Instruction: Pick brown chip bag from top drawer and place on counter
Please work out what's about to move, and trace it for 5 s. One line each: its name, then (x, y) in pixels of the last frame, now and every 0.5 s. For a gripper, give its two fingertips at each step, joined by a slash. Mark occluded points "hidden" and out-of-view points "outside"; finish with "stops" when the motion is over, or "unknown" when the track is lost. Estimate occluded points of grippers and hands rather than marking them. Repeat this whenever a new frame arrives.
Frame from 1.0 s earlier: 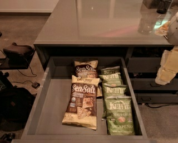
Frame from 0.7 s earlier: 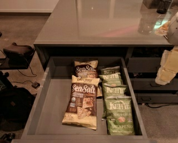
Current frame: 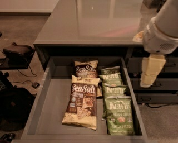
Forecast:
robot gripper: (145, 85)/(134, 40) (136, 85)/(125, 43) (130, 84)/(121, 45) (128, 89)/(121, 50) (125, 97)/(114, 59) (114, 98)/(98, 62) (101, 97)/(85, 62) (99, 98)/(83, 64) (93, 99)/(81, 66) (87, 102)/(78, 71) (82, 104)/(76, 75)

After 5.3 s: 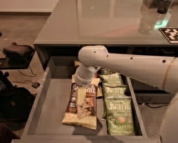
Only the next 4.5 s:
brown Sea Salt chip bag: (82, 103) (82, 103) (81, 104) (81, 105) (81, 106) (81, 106) (81, 102) (82, 96) (85, 85) (91, 70)
robot gripper: (79, 106)/(75, 77) (80, 107)/(77, 79) (80, 108)/(80, 81) (81, 108)/(82, 83) (81, 107)/(81, 87) (81, 105)/(81, 89) (82, 98)/(80, 85) (84, 87)/(79, 79) (89, 76)/(83, 68) (98, 58)/(92, 50)

